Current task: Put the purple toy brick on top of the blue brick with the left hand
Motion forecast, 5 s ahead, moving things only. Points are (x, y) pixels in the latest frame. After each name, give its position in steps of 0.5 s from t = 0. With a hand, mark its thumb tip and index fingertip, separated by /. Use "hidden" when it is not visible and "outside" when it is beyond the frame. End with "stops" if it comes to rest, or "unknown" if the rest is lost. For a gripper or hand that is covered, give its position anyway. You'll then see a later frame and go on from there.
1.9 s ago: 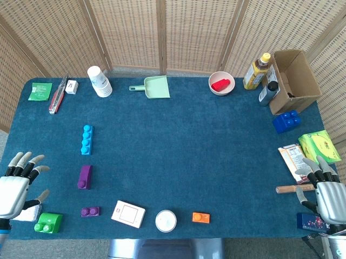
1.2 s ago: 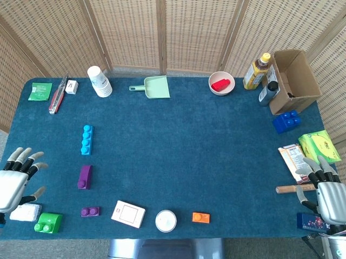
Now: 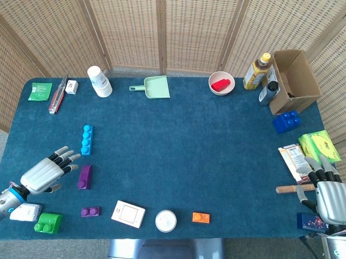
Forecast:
purple sloped toy brick: (85, 177) (85, 177) (86, 178) (83, 176) (75, 169) (61, 160) (67, 153) (80, 151) (95, 149) (87, 141) (90, 140)
long light blue toy brick: (87, 140) (87, 140) (87, 140) (87, 140) (87, 140) (87, 140) (87, 140) (90, 140) (96, 139) stops
left robot hand: (60, 186)/(78, 167) (73, 186)/(91, 169) (81, 186)/(97, 173) (81, 185)/(90, 174) (72, 178)/(81, 166) (58, 170)/(67, 158) (65, 163)/(74, 151) (77, 160)/(85, 148) (94, 158)/(101, 147) (85, 151)/(92, 139) (88, 149)/(96, 138)
right robot hand: (298, 186)/(297, 171) (304, 188)/(302, 172) (309, 188)/(307, 173) (311, 189)/(309, 173) (309, 188)/(308, 173) (307, 187)/(305, 172) (313, 188)/(311, 173) (319, 190)/(318, 174) (325, 192)/(325, 176) (322, 192)/(322, 176) (322, 191)/(322, 176)

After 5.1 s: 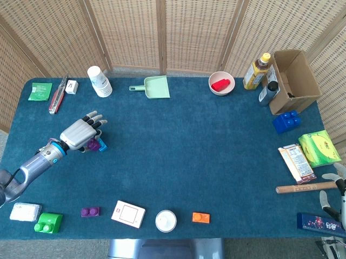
left robot hand: (89, 149)/(96, 138) (90, 149)/(97, 138) (92, 147)/(100, 137) (93, 147)/(101, 137) (93, 147)/(102, 137) (93, 147)/(101, 137) (93, 149)/(101, 138) (94, 149)/(101, 138) (94, 149)/(101, 138) (94, 149)/(101, 139) (95, 149)/(106, 133)

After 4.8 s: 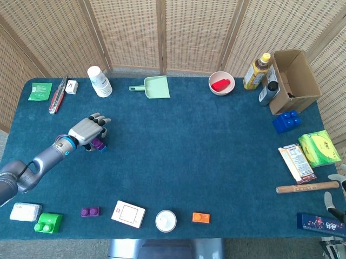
left robot hand: (95, 149)/(103, 137) (96, 148)/(111, 128) (102, 146)/(110, 122) (105, 144)/(111, 124) (108, 141)/(111, 126) (111, 138)/(113, 127) (113, 138)/(115, 128) (112, 138)/(114, 129) (112, 138)/(113, 130) (113, 138)/(113, 130) (111, 135)/(112, 126)
right robot hand: (327, 193)/(328, 176) (328, 193)/(329, 176) (320, 190)/(321, 174) (323, 190)/(324, 174) (326, 190)/(327, 174) (328, 191)/(329, 174) (330, 191)/(331, 175) stops

